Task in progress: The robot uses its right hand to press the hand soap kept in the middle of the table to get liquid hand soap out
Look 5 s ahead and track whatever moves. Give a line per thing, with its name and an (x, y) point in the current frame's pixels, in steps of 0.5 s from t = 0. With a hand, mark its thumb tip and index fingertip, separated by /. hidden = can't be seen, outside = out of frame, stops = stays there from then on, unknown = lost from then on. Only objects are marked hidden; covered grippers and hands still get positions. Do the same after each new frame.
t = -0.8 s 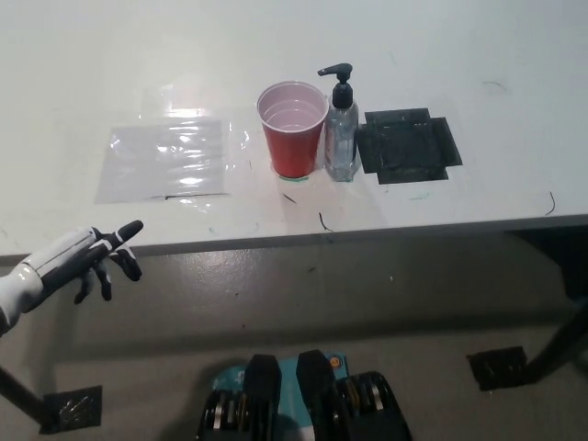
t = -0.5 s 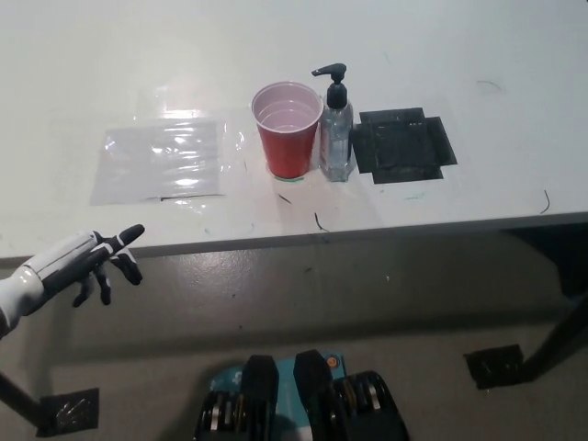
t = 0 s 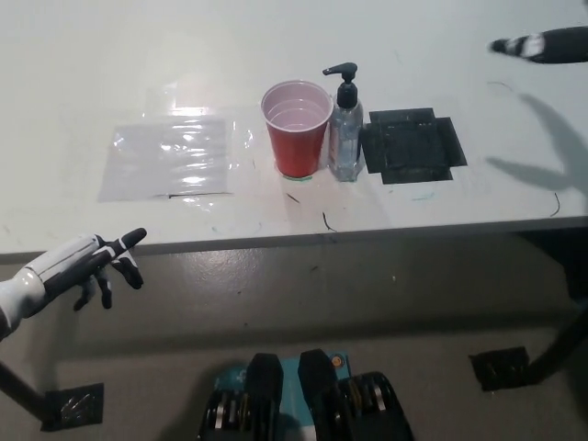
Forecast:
left hand: (143, 232)/(139, 287) (146, 232)/(141, 287) (149, 232)/(142, 288) (151, 227)/(144, 284) (153, 225)/(146, 281) (156, 211)/(148, 266) (158, 198)/(149, 254) (158, 190)/(150, 245) (159, 181)/(150, 235) (159, 177)/(150, 232) (156, 184)/(148, 239)
right hand: (492, 46)/(551, 0) (410, 64)/(421, 0) (355, 100)/(332, 0) (327, 137)/(296, 30) (320, 152)/(288, 51) (323, 161)/(288, 61) (322, 167)/(287, 69) (316, 165)/(284, 68) stops

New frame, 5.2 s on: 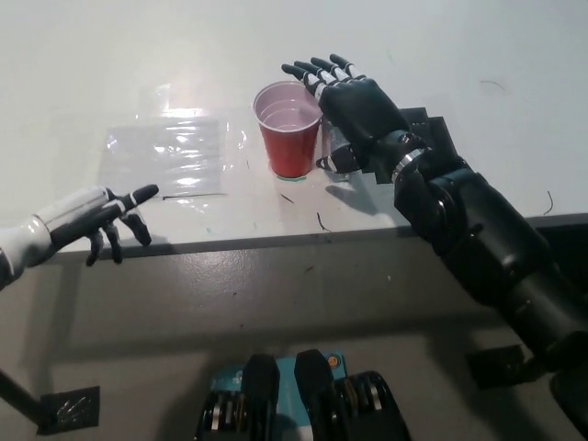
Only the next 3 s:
left hand: (155, 188)/(147, 243) (156, 224)/(146, 280) (152, 234)/(142, 289) (142, 240)/(134, 296) stops
right hand: (318, 163)/(283, 67) (321, 102)/(296, 0) (359, 64)/(362, 0) (475, 106)/(508, 16) (519, 207)/(564, 98) (540, 264)/(586, 177) (552, 272)/(586, 202)

